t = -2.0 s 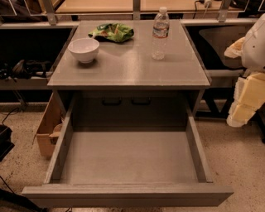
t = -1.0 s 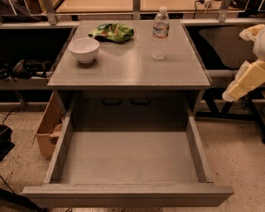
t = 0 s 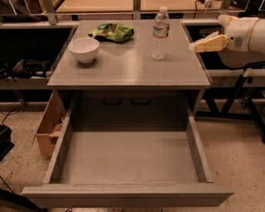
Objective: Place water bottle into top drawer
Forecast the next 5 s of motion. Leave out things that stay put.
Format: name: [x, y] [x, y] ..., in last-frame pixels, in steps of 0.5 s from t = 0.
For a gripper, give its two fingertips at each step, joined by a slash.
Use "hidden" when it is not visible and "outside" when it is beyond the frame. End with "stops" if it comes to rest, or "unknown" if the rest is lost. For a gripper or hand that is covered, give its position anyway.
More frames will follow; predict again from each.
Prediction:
clear plastic water bottle: [160, 34] [160, 34] [160, 34] [160, 34] [160, 34] [158, 34] [152, 32] [148, 25] [149, 24] [153, 25] [156, 27]
robot gripper: [191, 48]/[220, 19] [188, 47]/[217, 20] [175, 44]/[204, 20] [159, 41]/[186, 21] [151, 40]/[173, 25] [146, 38]/[161, 28] [144, 34]/[152, 26] [139, 28]/[147, 20] [140, 27]/[148, 18] [143, 29]/[151, 19] [146, 31]/[154, 19]

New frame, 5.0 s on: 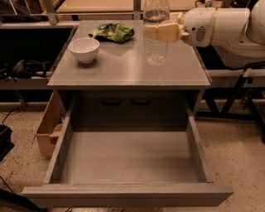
clear plastic water bottle: [156, 27] [160, 46] [162, 68] [159, 73] [151, 86] [135, 104] [120, 114] [109, 122] [101, 131] [99, 135] [98, 137]
robot gripper: [146, 31]/[154, 19] [153, 51]/[158, 38] [157, 76]/[160, 60] [153, 80]/[157, 65] [142, 91]/[148, 77] [127, 108]/[132, 95] [112, 119]/[116, 105] [100, 128]/[105, 113] [94, 138]/[98, 123] [92, 141]/[95, 126] [91, 142]/[94, 128]

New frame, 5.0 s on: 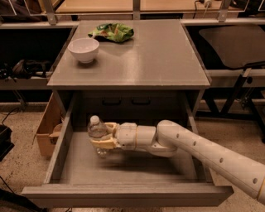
robot gripper: [91, 142]/[94, 128] [90, 142]/[94, 127] [91, 150]/[100, 120] [92, 159]/[105, 114] [98, 153]/[110, 108] [109, 142]/[117, 99] [124, 129]/[124, 90] [120, 128]/[122, 94] [111, 125]/[112, 104] [115, 123]/[116, 115] [132, 122]/[133, 118]

